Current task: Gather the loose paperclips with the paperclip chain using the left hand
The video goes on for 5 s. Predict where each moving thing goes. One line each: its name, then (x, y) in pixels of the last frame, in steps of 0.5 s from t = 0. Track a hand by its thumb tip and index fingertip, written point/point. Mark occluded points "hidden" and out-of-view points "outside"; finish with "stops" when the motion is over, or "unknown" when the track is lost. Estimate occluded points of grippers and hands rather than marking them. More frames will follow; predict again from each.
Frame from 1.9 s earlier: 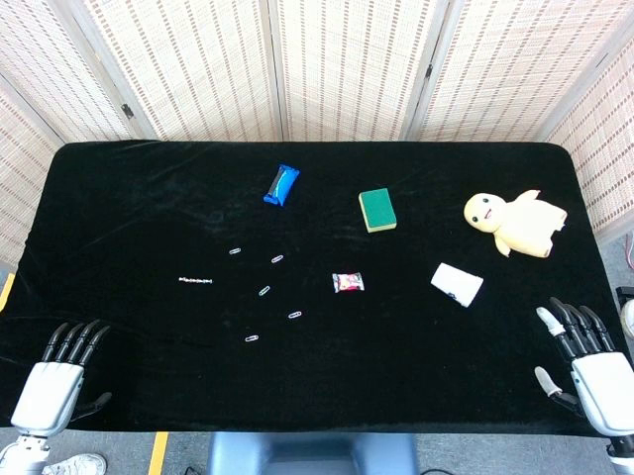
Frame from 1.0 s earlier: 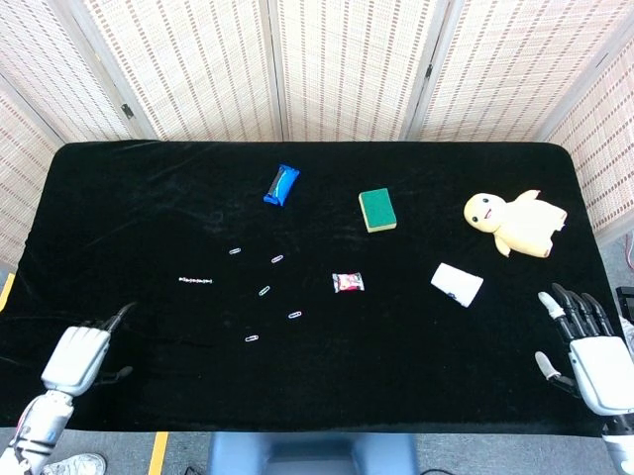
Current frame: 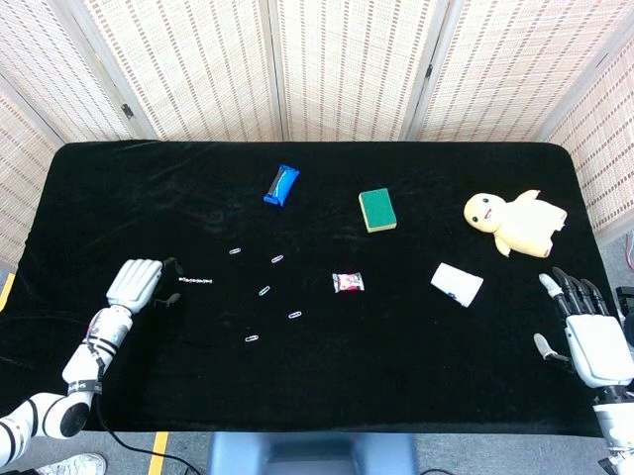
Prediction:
silver beaded metal chain: (195, 280) (195, 280) (195, 280) (195, 283) (191, 279) (207, 285) (226, 300) (235, 320) (235, 331) (238, 334) (238, 312)
small paperclip: (252, 338) (252, 338) (252, 338) (252, 338) (252, 338) (252, 338) (252, 338) (252, 338) (252, 338) (252, 337) (251, 312)
left hand: (178, 295)/(181, 271) (190, 291)/(191, 270) (194, 289)/(195, 274) (193, 287)/(192, 278) (189, 284)/(187, 275) (205, 290)/(203, 281) (223, 304)/(222, 295) (231, 324)/(230, 315) (230, 335)/(229, 326) (232, 338)/(231, 330) (233, 316)/(231, 307)
right hand: (537, 335)/(542, 276) (543, 334)/(551, 274) (550, 333)/(560, 274) (550, 333)/(560, 274) (549, 333)/(558, 274) (553, 331)/(565, 271) (565, 328)/(583, 267) (578, 328)/(602, 267) (577, 331)/(600, 269) (578, 333)/(602, 271) (581, 333)/(607, 271)

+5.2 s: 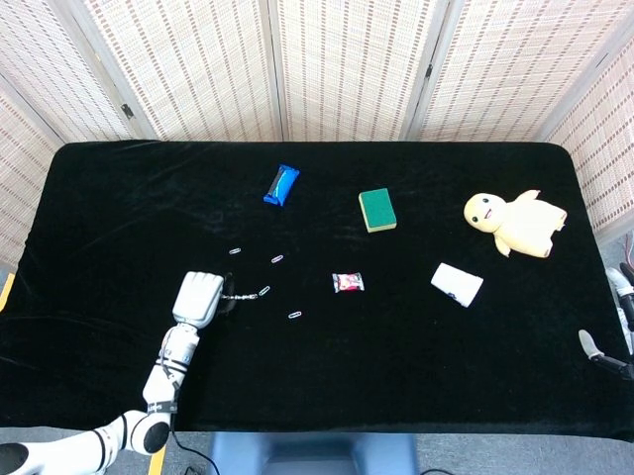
silver beaded metal chain: (237, 297) (254, 291) (254, 286) (239, 265) (225, 255) (220, 251) (236, 265) (242, 303) (259, 317) (280, 316) (291, 315)
small paperclip: (251, 297) (267, 291) (267, 286) (253, 264) (238, 254) (232, 250) (249, 266) (255, 305) (271, 319) (291, 319) (302, 319)
small paperclip: (263, 291) (264, 291) (264, 286) (249, 265) (234, 254) (229, 250) (245, 266) (251, 305) (267, 319) (287, 318) (298, 317)
small paperclip: (235, 251) (235, 251) (235, 251) (235, 251) (235, 251) (232, 250) (248, 266) (254, 305) (270, 319) (290, 319) (301, 318)
left hand: (233, 302)/(231, 292) (250, 296)/(248, 287) (251, 290)/(248, 281) (236, 270)/(233, 261) (222, 259)/(220, 250) (217, 255)/(215, 246) (232, 270)/(230, 260) (237, 307)/(237, 298) (253, 319)/(253, 312) (273, 318)/(274, 310) (284, 317)/(284, 309)
right hand: (582, 332)/(608, 270) (590, 333)/(620, 271) (594, 334)/(624, 273) (593, 333)/(623, 272) (594, 333)/(625, 271) (595, 332)/(626, 271) (589, 333)/(618, 271) (585, 335)/(612, 273) (587, 337)/(615, 274) (596, 338)/(626, 276) (606, 339)/(632, 280)

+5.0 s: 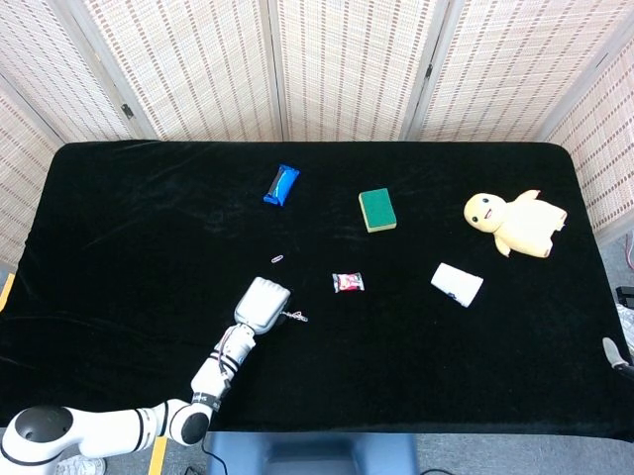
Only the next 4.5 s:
silver beaded metal chain: (291, 315) (289, 313) (284, 312) (270, 295) (250, 271) (210, 264) (191, 271) stops
small paperclip: (302, 319) (300, 315) (296, 315) (282, 298) (263, 273) (224, 264) (205, 269) (201, 278) stops
small paperclip: (298, 317) (297, 315) (293, 314) (279, 298) (260, 273) (220, 264) (201, 270) (198, 277) stops
small paperclip: (301, 318) (300, 315) (296, 314) (282, 298) (263, 273) (223, 264) (204, 270) (201, 277) stops
small paperclip: (294, 315) (294, 315) (292, 314) (275, 299) (256, 275) (217, 267) (199, 273) (196, 277) stops
left hand: (284, 317)/(284, 309) (283, 316)/(283, 308) (278, 314)/(279, 306) (265, 298)/(266, 290) (245, 275)/(245, 266) (205, 269)/(201, 259) (188, 276)/(184, 265) (182, 282)/(177, 243) (165, 300)/(158, 242) (107, 342)/(90, 283)
right hand: (606, 339)/(632, 280) (609, 339)/(632, 280) (607, 340)/(632, 280) (606, 341)/(632, 280) (601, 338)/(632, 277) (586, 335)/(614, 273) (579, 332)/(603, 270) (578, 332)/(601, 270) (577, 331)/(600, 270) (571, 331)/(591, 269)

